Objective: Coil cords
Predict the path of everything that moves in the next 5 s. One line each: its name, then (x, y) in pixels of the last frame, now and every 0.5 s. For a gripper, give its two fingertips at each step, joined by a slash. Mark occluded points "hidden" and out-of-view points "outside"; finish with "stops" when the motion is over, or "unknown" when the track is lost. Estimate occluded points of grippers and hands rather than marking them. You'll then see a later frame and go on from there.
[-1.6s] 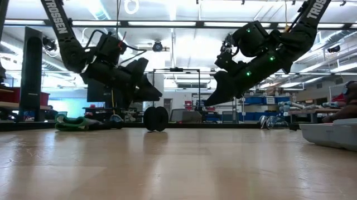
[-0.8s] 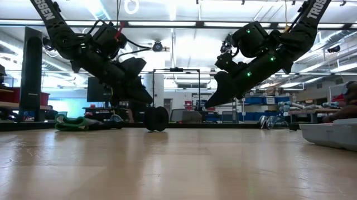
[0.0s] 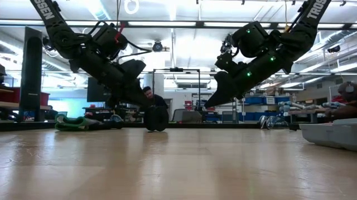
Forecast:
black spool: (156, 119) (161, 119) (164, 119) stops
thin black cord: (156, 119) (160, 119) (163, 119) stops
robot's left gripper: (149, 106)/(150, 105) (149, 111)/(150, 110) (153, 109)/(154, 108) (152, 109)/(153, 109) (154, 106)/(154, 106) (157, 98)/(159, 96) (155, 101)/(158, 98) (151, 108)/(155, 106) (153, 111)/(157, 110) (157, 112)/(157, 112) (152, 119)/(153, 118)

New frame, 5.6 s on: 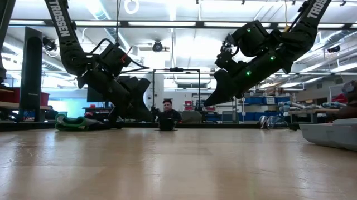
robot's left gripper: (148, 120)/(151, 118) (151, 110)/(153, 108) (149, 91)/(151, 89) (137, 101)/(138, 100) (137, 101)/(138, 101) (153, 84)/(155, 84) (169, 91)/(171, 92) (167, 94)/(171, 93) (165, 95)/(171, 94) (162, 118)/(167, 119) (155, 123)/(161, 125)
robot's right gripper: (204, 105)/(204, 105) (205, 106)/(205, 106) (205, 106)/(205, 106) (205, 106)/(205, 106) (205, 106)/(205, 106) (203, 104)/(204, 104) (203, 103)/(203, 103) (205, 106)/(205, 106) (205, 105)/(205, 105) (204, 105)/(204, 105) (197, 97)/(198, 97)

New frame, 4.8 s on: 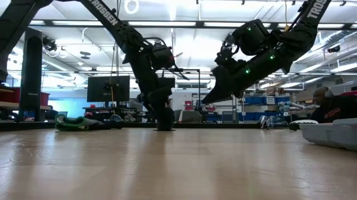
black spool: (164, 124) (159, 124) (154, 125) (147, 124) (146, 124) (149, 125) stops
thin black cord: (164, 125) (160, 125) (154, 125) (148, 124) (147, 124) (149, 125) (150, 126) (151, 126) (152, 126) (170, 122) (192, 118)
robot's left gripper: (158, 119)/(164, 121) (153, 125)/(159, 126) (148, 125)/(154, 127) (145, 127)/(153, 128) (138, 124)/(146, 122) (142, 116)/(151, 114) (142, 123)/(151, 122) stops
robot's right gripper: (203, 103)/(203, 103) (182, 103)/(182, 103) (165, 102)/(167, 102) (171, 115)/(175, 114) (163, 108)/(165, 108) (160, 105)/(163, 106) (166, 112)/(169, 114) (166, 113)/(170, 118) (163, 120)/(168, 124) (168, 123)/(168, 123) (212, 123)/(212, 123)

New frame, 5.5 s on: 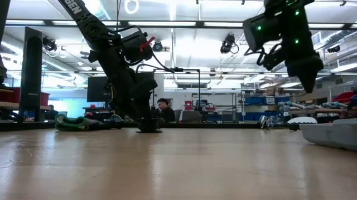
thin black cord: (215, 113) (212, 124) (211, 128) (211, 128) (226, 123) (229, 128) (228, 130) (228, 130) (229, 130) (233, 129) (237, 129)
robot's right gripper: (308, 92)/(308, 92) (265, 89)/(265, 88) (181, 113)/(183, 110) (165, 132)/(167, 130) (227, 128)/(227, 128) (311, 85)/(310, 85) (228, 74)/(227, 76) (174, 120)/(176, 116) (180, 133)/(180, 133) (270, 117)/(270, 117) (303, 88)/(303, 88)

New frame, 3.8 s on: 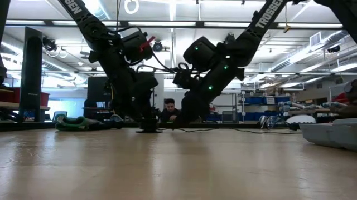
thin black cord: (228, 130) (232, 130) (236, 129) (239, 129) (242, 128) (245, 127) (247, 127) (247, 129) (247, 129) (247, 129) (252, 127)
robot's right gripper: (171, 128)/(172, 125) (223, 134)/(223, 134) (326, 89)/(326, 89) (231, 78)/(231, 80) (176, 126)/(178, 122) (201, 133)/(201, 133) (314, 101)/(314, 101) (243, 97)/(243, 97) (176, 95)/(177, 94) (172, 126)/(173, 123) (221, 135)/(221, 135)

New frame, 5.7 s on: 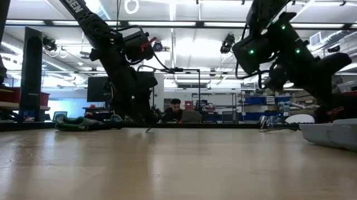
black spool: (150, 118) (152, 126) (152, 126) (151, 126) (150, 126) (148, 126) stops
thin black cord: (262, 124) (254, 129) (254, 129) (257, 126) (260, 123) (259, 124) (256, 127) (256, 129) (258, 128) stops
robot's left gripper: (140, 125)/(149, 122) (144, 118)/(152, 116) (142, 120)/(151, 118) (141, 120)/(150, 119) (139, 121)/(148, 119) stops
robot's right gripper: (330, 105)/(328, 105) (257, 95)/(256, 94) (177, 119)/(178, 117) (177, 135)/(177, 134) (264, 114)/(264, 114) (266, 86)/(265, 86) (182, 105)/(185, 103) (178, 130)/(179, 130) (235, 133)/(235, 133) (233, 123)/(233, 123) (175, 116)/(175, 116)

